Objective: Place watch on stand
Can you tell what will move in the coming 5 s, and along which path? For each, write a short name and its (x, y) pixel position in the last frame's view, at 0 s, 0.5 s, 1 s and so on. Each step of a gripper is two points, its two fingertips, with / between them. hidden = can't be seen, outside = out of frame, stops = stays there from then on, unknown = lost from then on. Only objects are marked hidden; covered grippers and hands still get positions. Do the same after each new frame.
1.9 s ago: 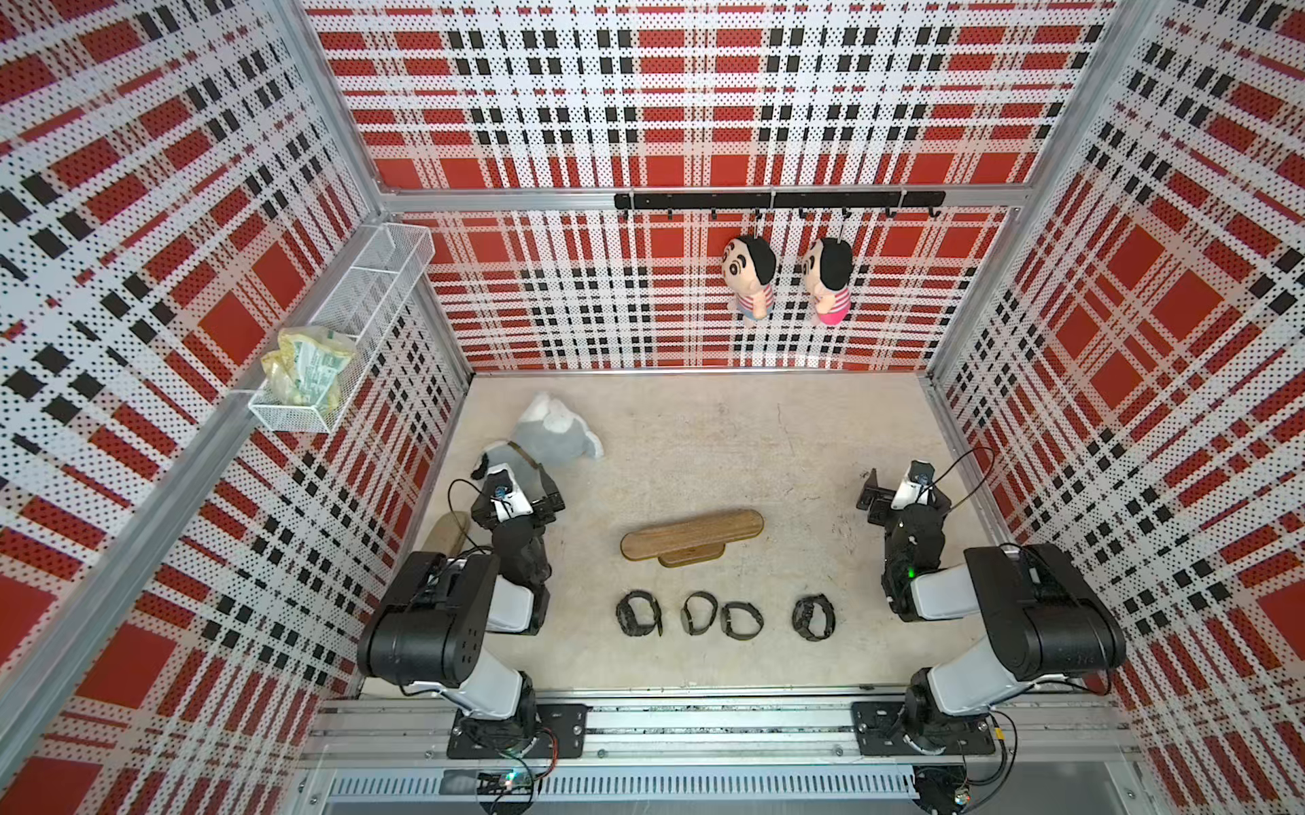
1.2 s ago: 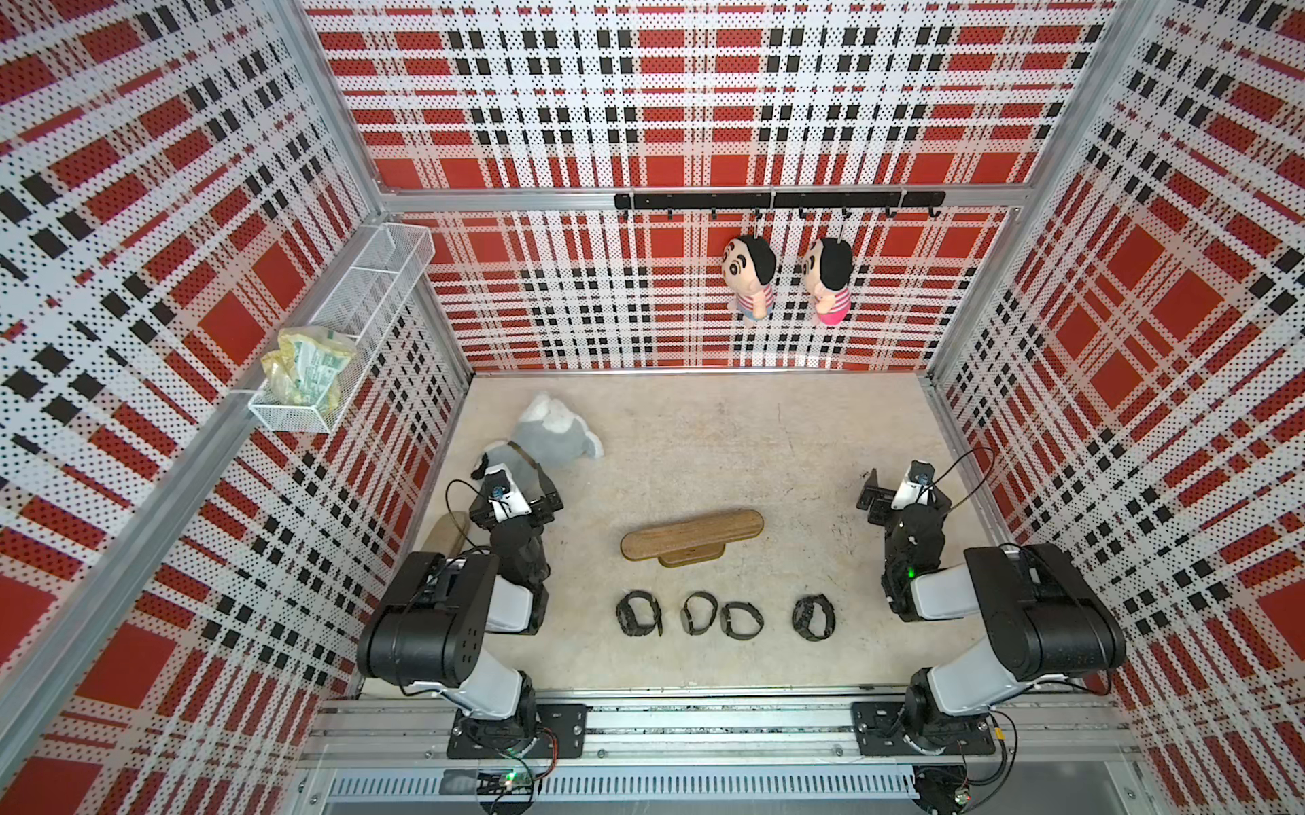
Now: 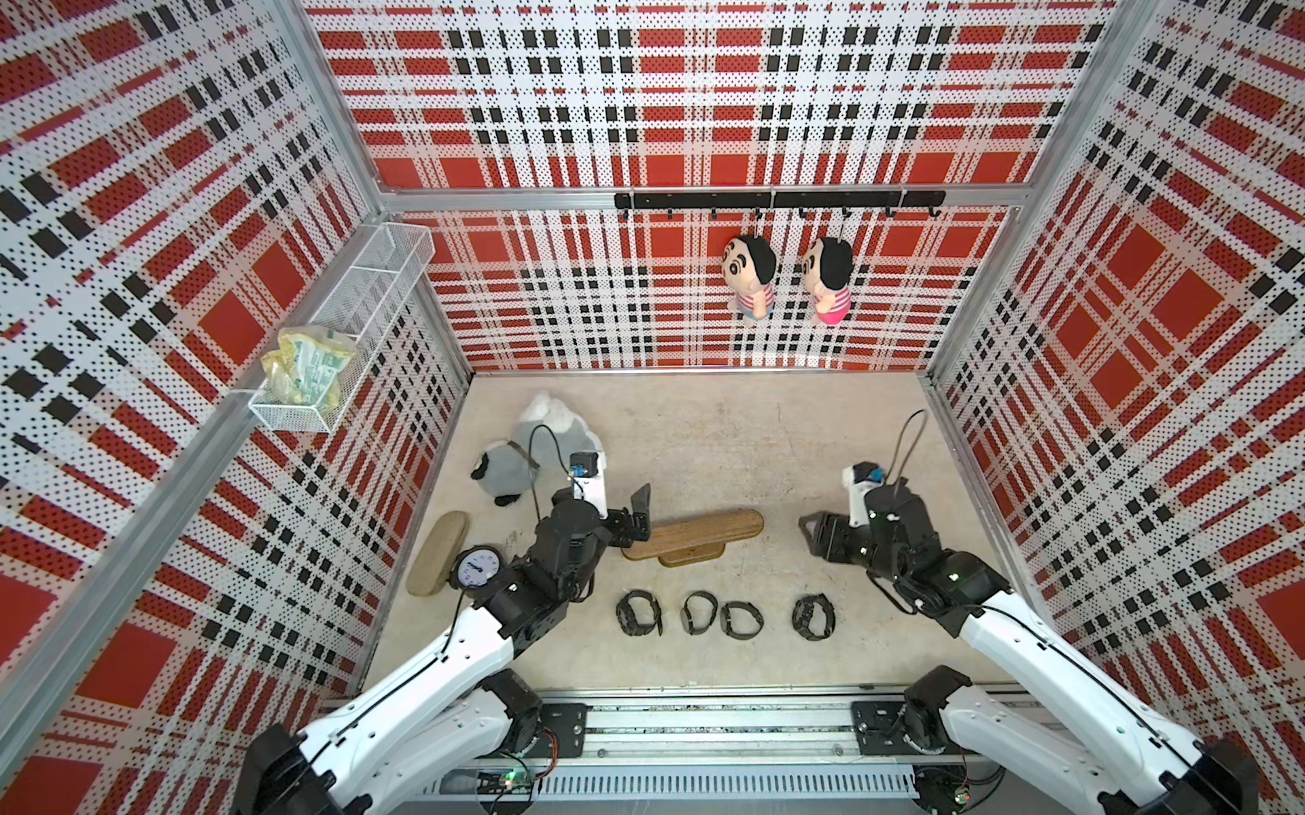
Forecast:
chunky black watch: (814, 617) (814, 617) (814, 617) (814, 617) (801, 601) (769, 560) (746, 536) (736, 536) (726, 536) (726, 538) (716, 532)
robot's left gripper: (593, 484)/(648, 488) (630, 506)/(683, 513) (639, 514)/(692, 524) (641, 516)/(694, 525) (637, 520)/(690, 526) (655, 516)/(701, 516) (685, 529)/(702, 534) (702, 530)/(708, 541) (716, 528)/(716, 539) (733, 537)/(733, 541) (725, 526)/(725, 527)
robot's right gripper: (801, 522)/(830, 526) (793, 615)/(818, 622) (800, 616)/(822, 622) (801, 611)/(818, 615) (803, 604)/(813, 607) (773, 546)/(781, 547) (736, 529)/(740, 525) (731, 531)/(732, 526) (727, 536)/(727, 531) (725, 539)/(725, 534) (728, 530)/(742, 511)

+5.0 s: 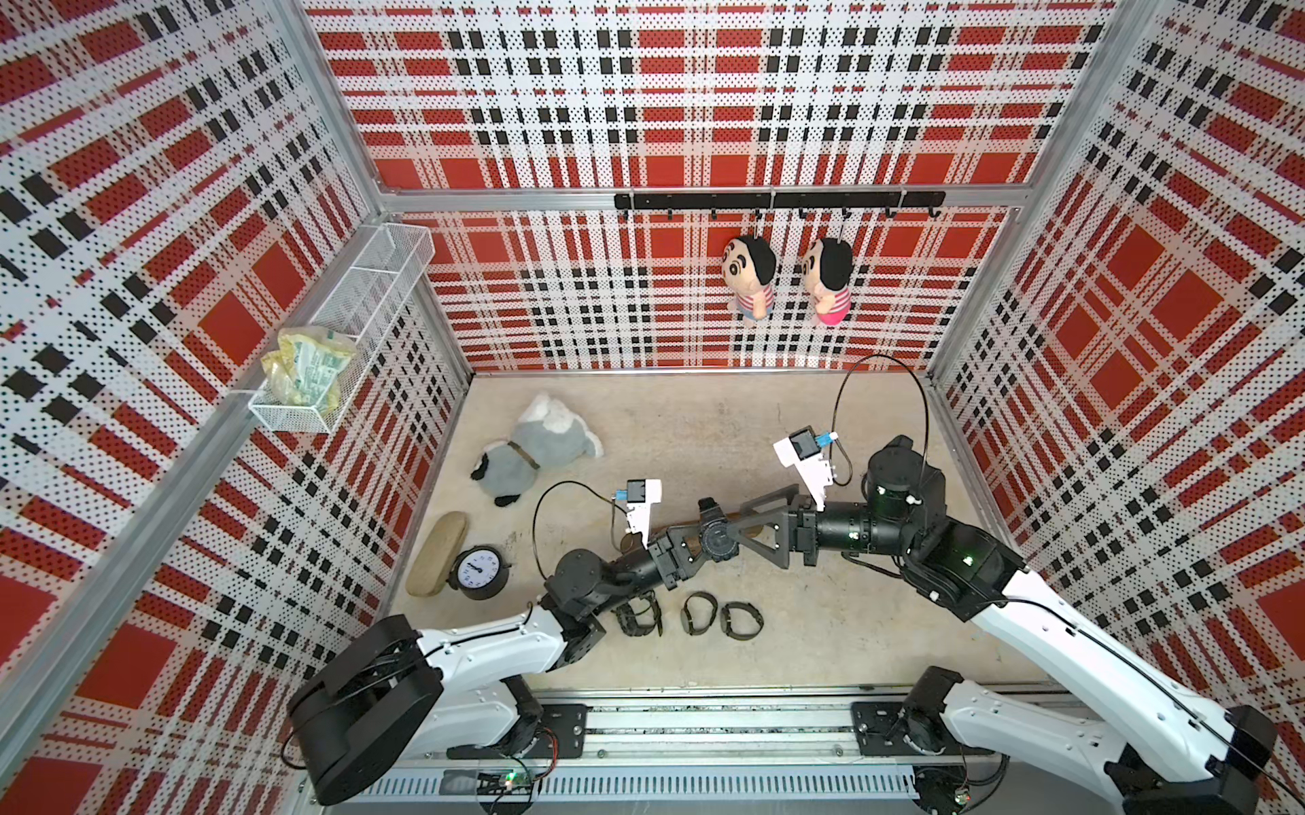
chunky black watch: (716, 532) (709, 522) (707, 523) (705, 523) (705, 522) (705, 522) (705, 522) (705, 522) (705, 522) (749, 508) (783, 503)
robot's left gripper: (725, 526)/(725, 527) (707, 526)/(709, 526) (705, 528)/(707, 527) (705, 529)/(707, 528) (705, 529)/(707, 528) (704, 528)/(707, 528) (704, 528)/(706, 527) (704, 527)/(706, 526) (703, 528)/(706, 527) (686, 520)/(709, 514) (637, 526)/(670, 517)
robot's right gripper: (728, 530)/(742, 511) (729, 531)/(764, 511) (705, 530)/(745, 507) (697, 538)/(737, 514) (699, 535)/(735, 516) (697, 541)/(729, 522) (699, 540)/(731, 521) (699, 541)/(731, 522) (702, 540)/(729, 524) (741, 523)/(770, 512) (774, 508)/(803, 499)

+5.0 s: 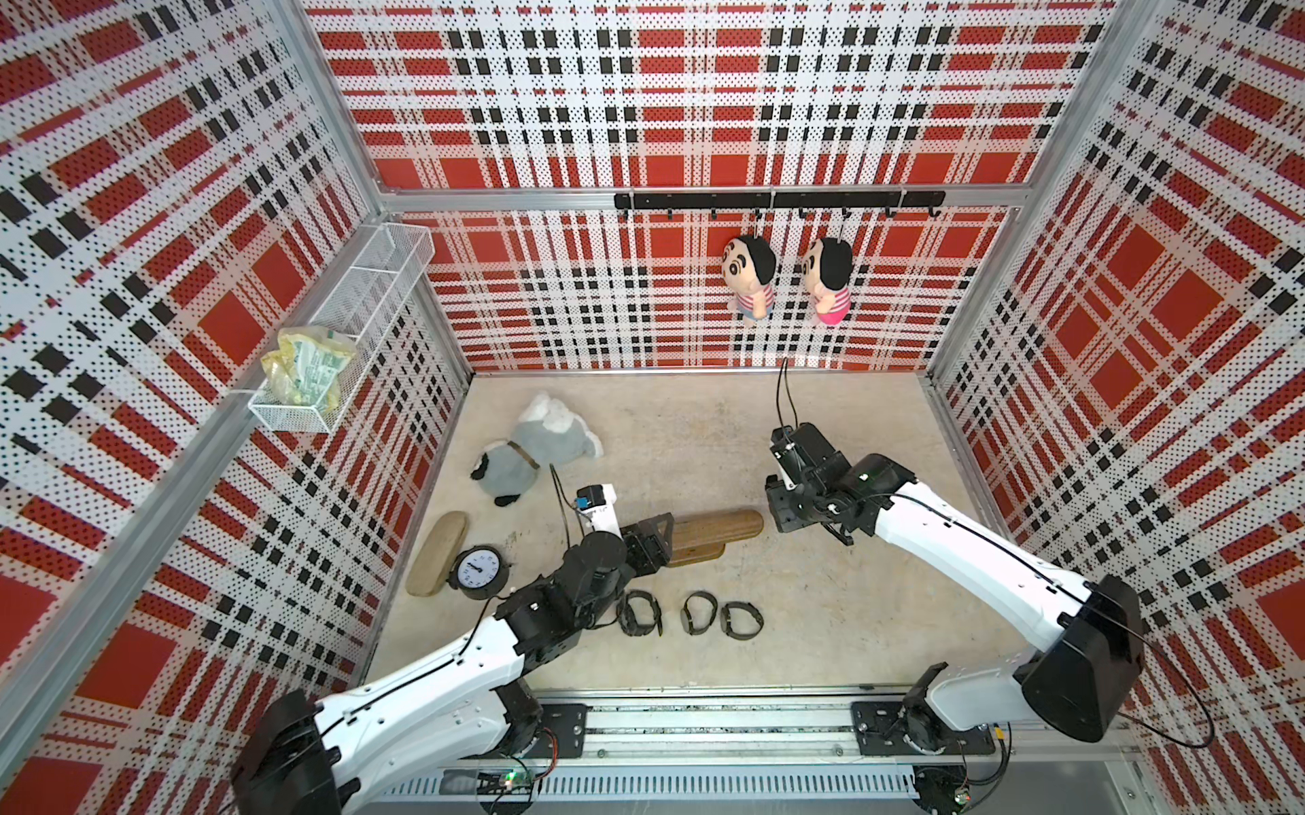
chunky black watch: (783, 503) (775, 511) (770, 520) (766, 521) (753, 520) (741, 524) (725, 527) (708, 531) (700, 535) stops
robot's left gripper: (637, 526)/(670, 517) (626, 540)/(654, 531) (633, 543)/(654, 536) (635, 545)/(652, 539) (641, 545)/(653, 540) (640, 541)/(650, 537) (643, 543)/(648, 541) (647, 545)/(649, 544) (649, 543)/(651, 542) (640, 523)/(656, 519) (614, 515)/(656, 504)
robot's right gripper: (774, 508)/(803, 499) (764, 522)/(789, 512) (762, 530)/(788, 520) (759, 532)/(784, 522) (742, 532)/(767, 521) (734, 532)/(759, 522) (724, 538)/(749, 527) (694, 540)/(719, 527) (688, 546)/(712, 533) (693, 538)/(728, 524) (731, 567)/(764, 559)

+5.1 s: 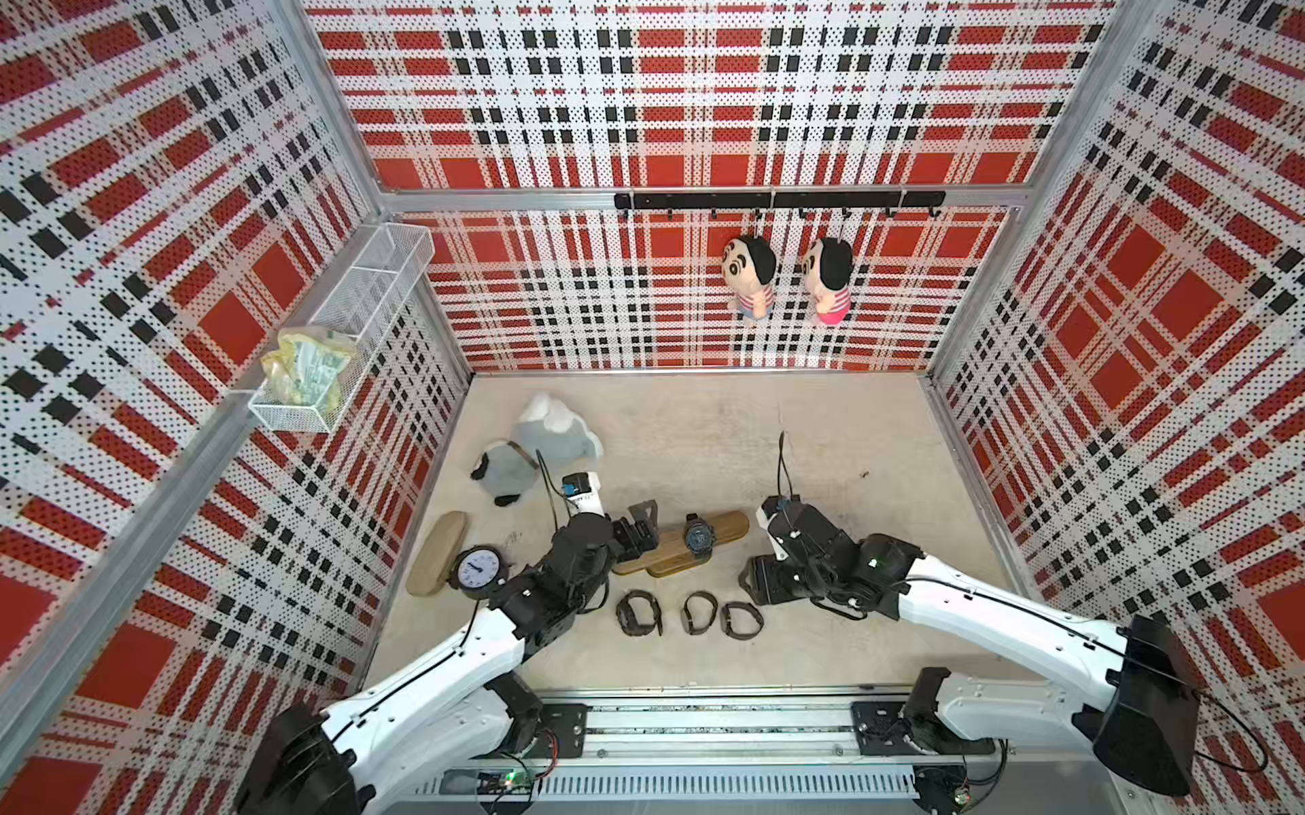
slim black watch: (742, 619) (742, 619) (742, 619) (742, 619) (742, 619) (738, 611) (767, 524) (730, 506) (723, 510) stops
robot's left gripper: (608, 516)/(654, 504) (598, 527)/(645, 514) (596, 531)/(643, 519) (594, 535)/(641, 523) (594, 536)/(641, 524) (597, 536)/(643, 525) (656, 517)/(694, 515) (713, 521)/(736, 528) (711, 515)/(720, 522) (706, 519)/(713, 526) (714, 525)/(720, 531)
robot's right gripper: (740, 583)/(770, 577) (732, 620)/(761, 614) (723, 612)/(737, 608) (721, 614)/(734, 610) (721, 622)/(733, 618) (731, 611)/(735, 610) (762, 523)/(765, 523) (729, 505)/(731, 504) (725, 510)/(726, 509) stops

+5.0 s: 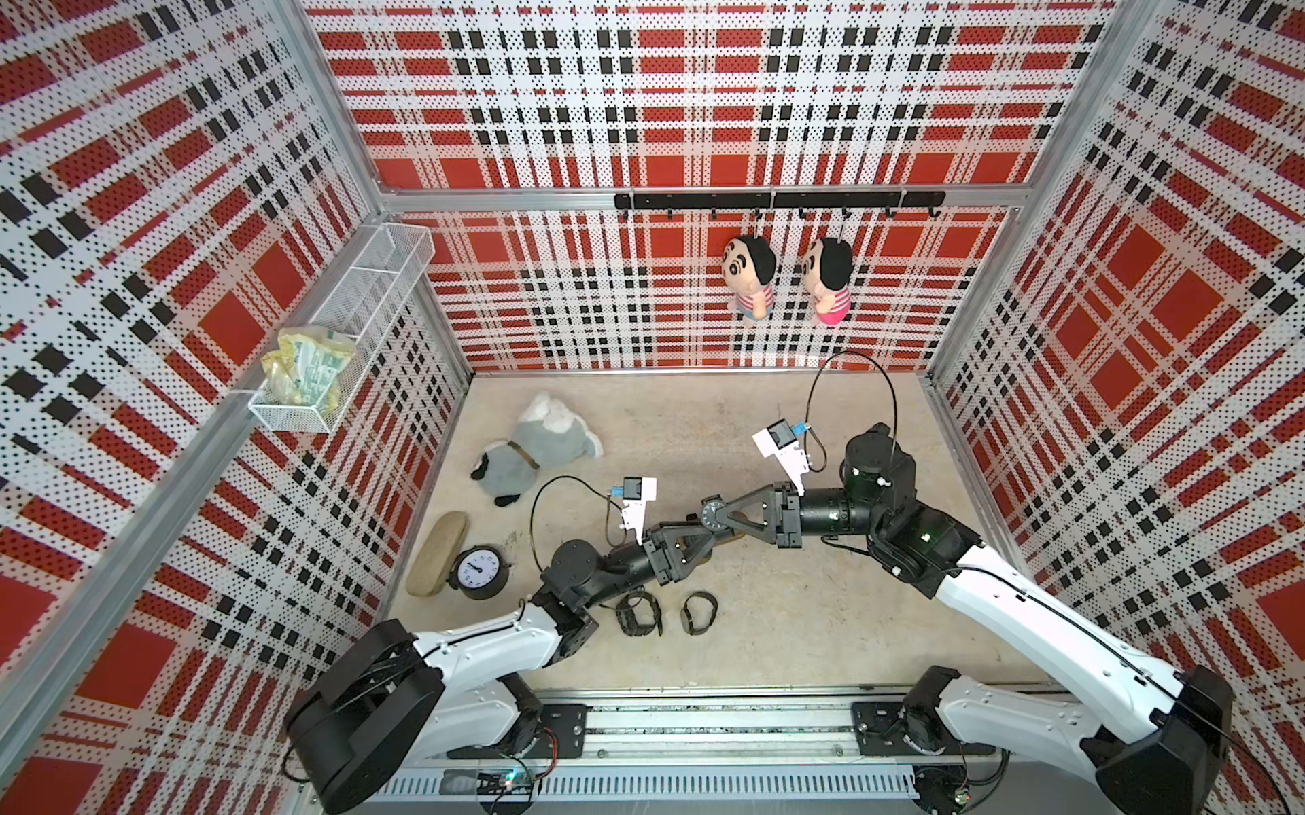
robot's left gripper: (714, 525)/(720, 531) (716, 521)/(718, 525) (718, 523)/(719, 524) (702, 513)/(703, 513) (694, 520)/(696, 519) stops
robot's right gripper: (717, 516)/(718, 515) (711, 527)/(712, 526) (710, 528)/(711, 527) (717, 521)/(739, 506) (700, 539)/(738, 513) (697, 548)/(736, 520) stops

